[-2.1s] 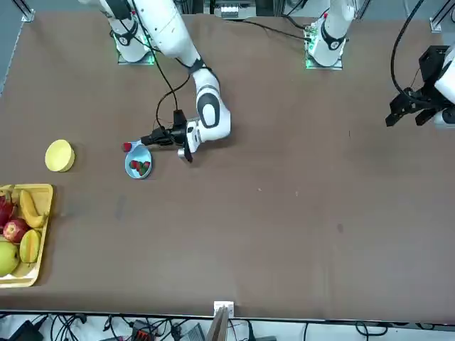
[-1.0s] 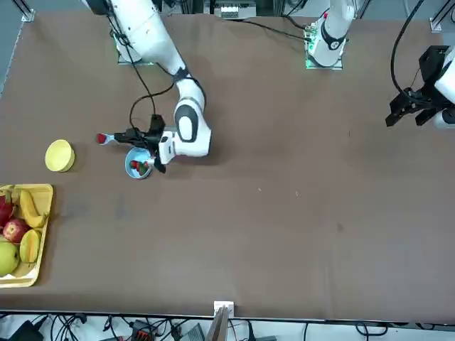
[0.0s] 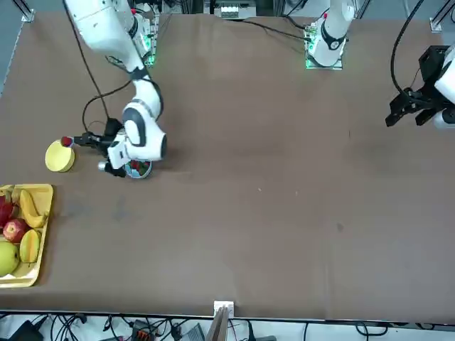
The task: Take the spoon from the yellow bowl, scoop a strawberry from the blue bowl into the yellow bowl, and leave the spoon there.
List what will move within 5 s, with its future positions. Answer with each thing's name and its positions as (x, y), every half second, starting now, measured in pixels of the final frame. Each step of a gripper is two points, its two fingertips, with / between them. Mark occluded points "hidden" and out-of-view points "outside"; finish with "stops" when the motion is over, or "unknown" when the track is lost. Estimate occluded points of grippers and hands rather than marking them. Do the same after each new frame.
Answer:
light blue spoon: (73, 141) (63, 144) (60, 146) (61, 149) (61, 151) (62, 151) (62, 151) (63, 151) (65, 151) stops
red strawberry: (66, 141) (56, 144) (53, 146) (54, 149) (55, 152) (57, 156) (59, 163) (58, 165) stops
left gripper: (75, 142)/(75, 139) (62, 145)/(62, 142) (58, 148)/(59, 145) (58, 152)/(60, 149) (59, 155)/(62, 152) (60, 157)/(63, 153) stops

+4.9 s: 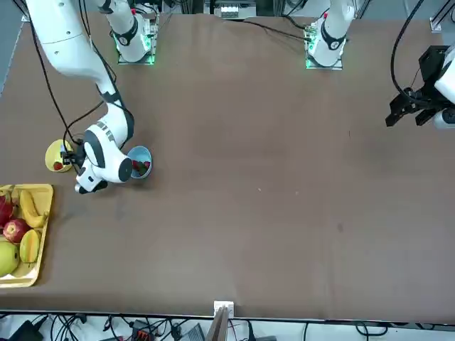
left gripper: (62, 156)/(65, 153) (63, 156)/(67, 154) (65, 157)/(69, 154) (63, 158)/(70, 153) (61, 159)/(72, 150) (62, 163)/(74, 153) (67, 172)/(79, 161) (62, 175)/(76, 165) (57, 169)/(75, 162) (50, 159)/(75, 156) (41, 145)/(69, 144)

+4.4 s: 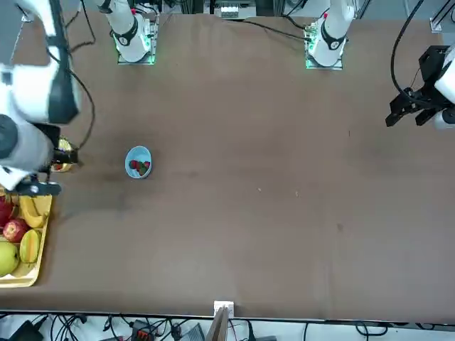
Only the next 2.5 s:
left gripper: (53, 162)/(77, 159) (43, 149)/(71, 147) (34, 135)/(64, 134) (31, 124)/(62, 123) (30, 113)/(61, 113) (31, 109)/(61, 109)

